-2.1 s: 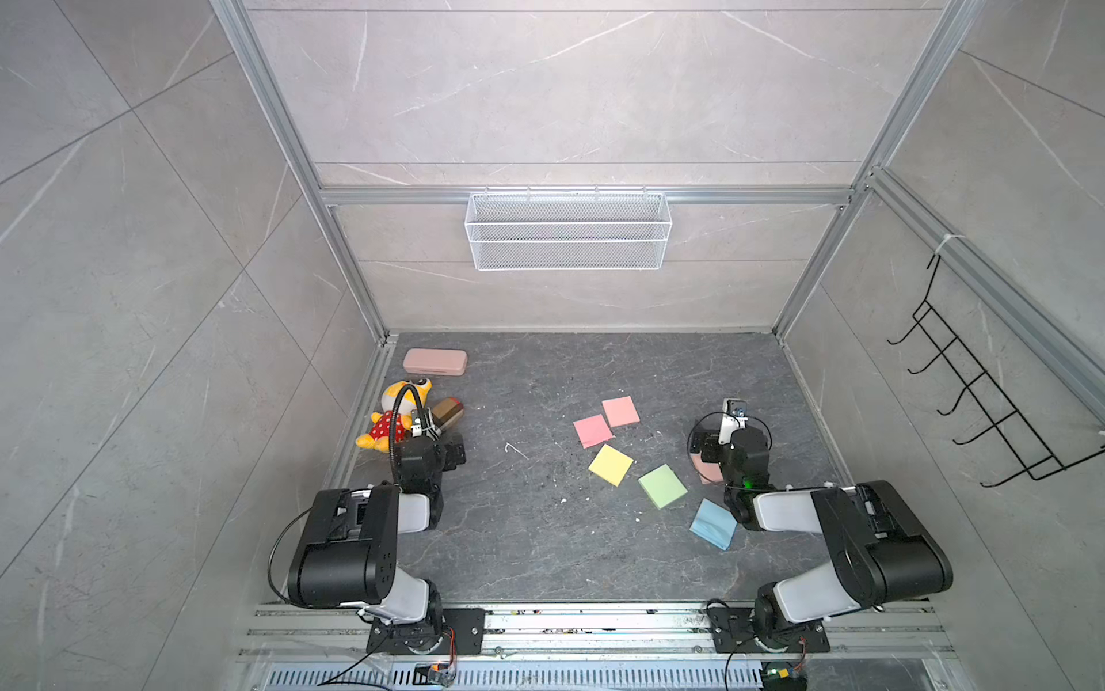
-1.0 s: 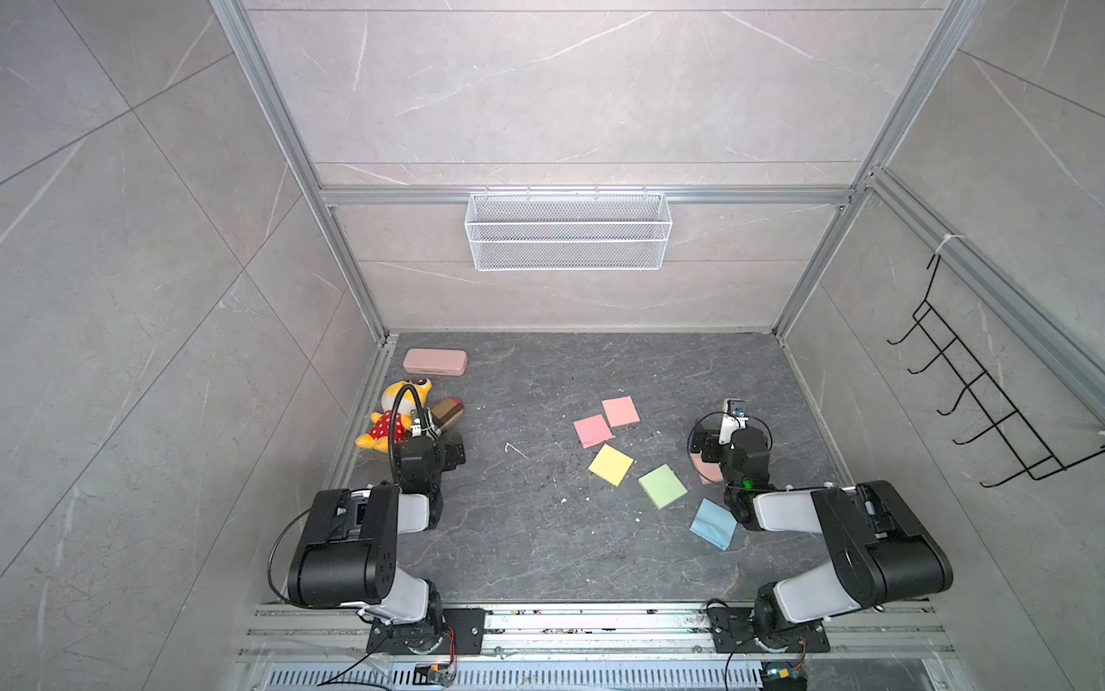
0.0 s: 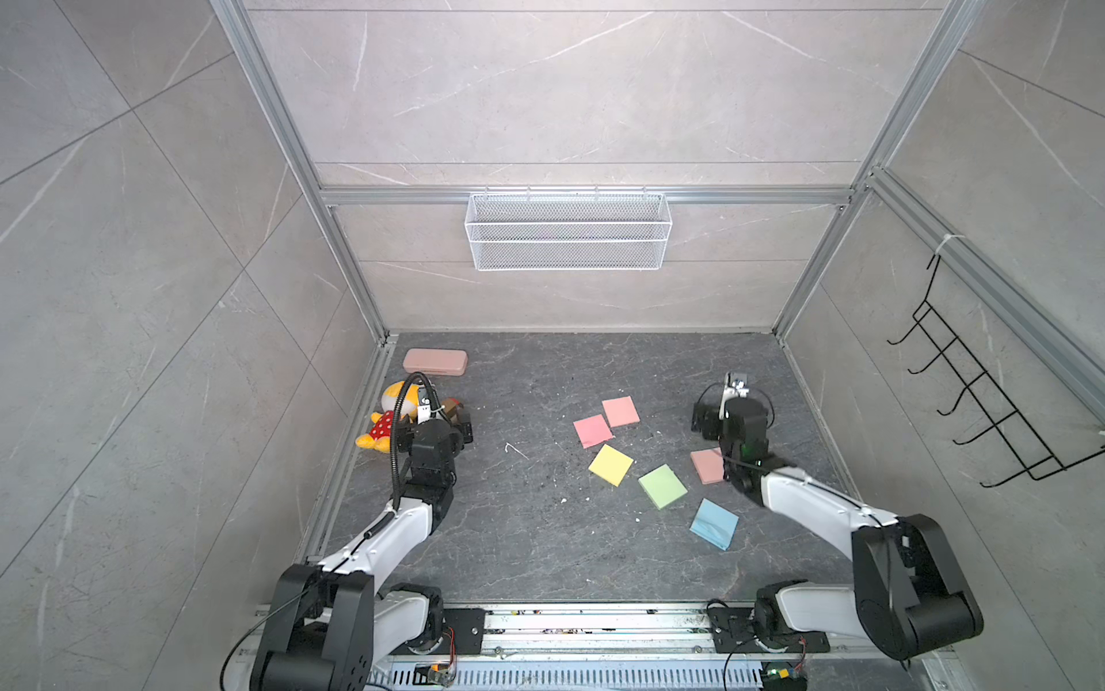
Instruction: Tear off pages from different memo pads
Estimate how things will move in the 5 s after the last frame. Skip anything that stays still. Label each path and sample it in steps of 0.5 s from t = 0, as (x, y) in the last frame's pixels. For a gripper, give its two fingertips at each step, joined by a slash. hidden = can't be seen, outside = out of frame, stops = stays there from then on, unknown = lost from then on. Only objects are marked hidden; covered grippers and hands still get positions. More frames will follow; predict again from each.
robot's left gripper: (407, 417)/(453, 408) (414, 400)/(450, 384) (528, 440)/(558, 438) (575, 451)/(597, 449) (592, 463)/(608, 462) (564, 458)/(580, 456) (569, 463)/(584, 461) (574, 466)/(583, 464) stops
robot's right gripper: (701, 402)/(745, 405) (685, 433)/(727, 439) (640, 456)/(656, 459) (625, 463)/(639, 468) (617, 461)/(631, 466) (597, 453)/(613, 456) (601, 466)/(617, 471) (596, 468)/(608, 472) stops

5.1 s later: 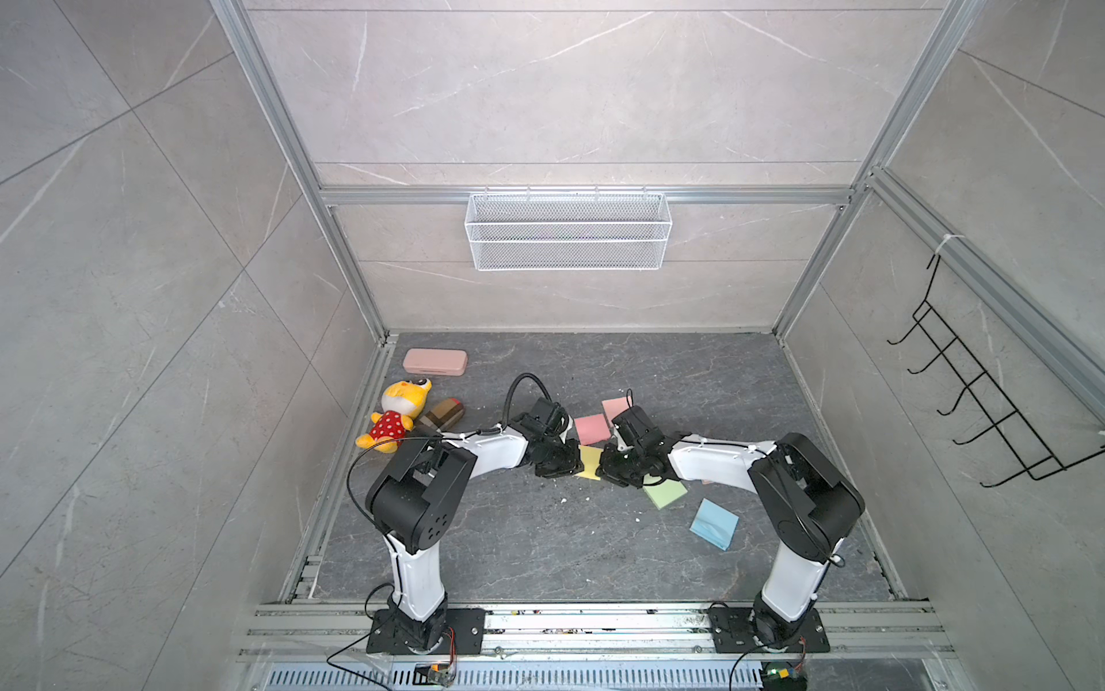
yellow memo pad: (591, 463) (582, 462) (571, 459) (563, 457) (563, 459) (561, 461) (564, 465) stops
robot's left gripper: (578, 471)/(583, 470) (570, 469)/(578, 468) (545, 459)/(559, 441) (558, 449)/(563, 440) (560, 443)/(560, 442) (551, 441)/(552, 440) (564, 448)/(564, 447) stops
robot's right gripper: (595, 473)/(600, 475) (593, 472)/(593, 472) (582, 466)/(583, 466) (579, 465)/(579, 465) (580, 468)/(581, 468) (581, 467)/(594, 466) (559, 486)/(574, 472) (562, 490)/(576, 475) (570, 477)/(580, 468) (561, 486)/(573, 473) (561, 484)/(573, 470)

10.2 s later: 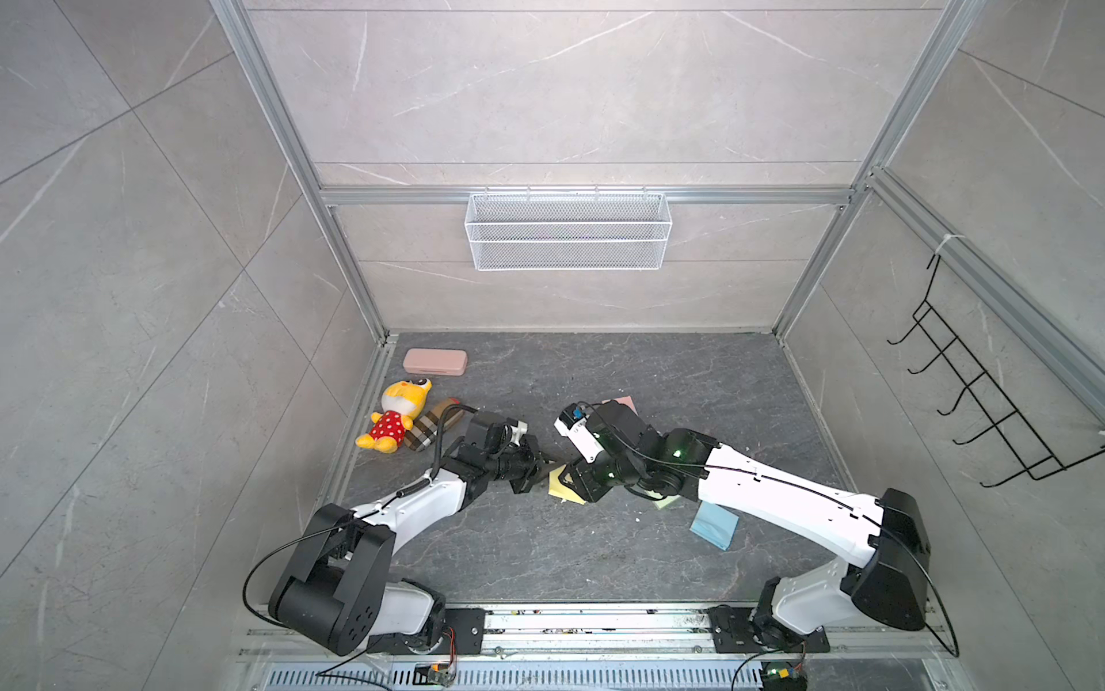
yellow memo pad: (568, 484) (567, 478) (567, 472) (566, 466) (565, 456) (563, 446) (563, 447) (563, 449) (561, 455) stops
robot's left gripper: (562, 464)/(562, 463) (562, 461)/(563, 460) (562, 460)/(563, 459) (568, 443)/(568, 442) (566, 428)/(567, 427) (556, 425)/(557, 424) (557, 427)/(558, 426) (559, 429)/(560, 428) (560, 432)/(561, 431) stops
robot's right gripper: (560, 481)/(574, 470) (555, 494)/(569, 480) (559, 487)/(571, 477) (558, 467)/(560, 465) (559, 450)/(560, 450) (558, 440)/(570, 435) (547, 461)/(561, 450) (550, 462)/(562, 452) (550, 455)/(554, 452) (551, 458)/(552, 458) (551, 461)/(561, 462)

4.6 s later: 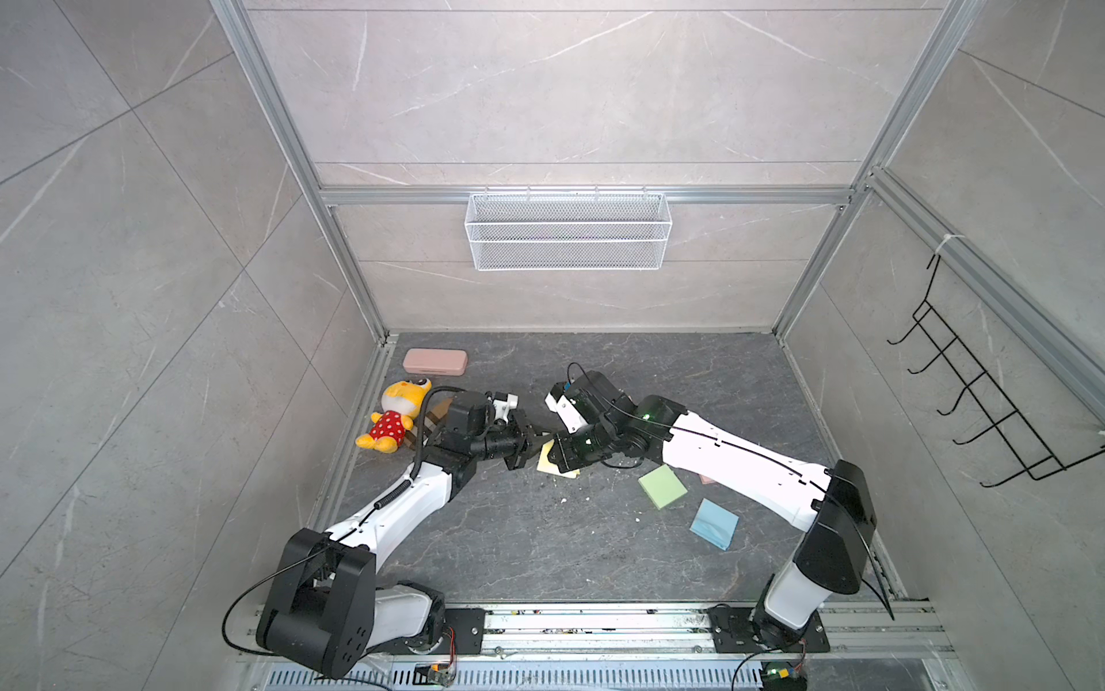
robot's right gripper: (550, 458)/(551, 458) (555, 460)/(566, 458) (554, 464)/(562, 459) (548, 460)/(555, 457) (552, 462)/(557, 458) (550, 467)/(555, 464) (553, 465)/(554, 464) (553, 457)/(554, 456) (561, 457)/(571, 442) (570, 468)/(581, 455) (556, 479)/(566, 468)

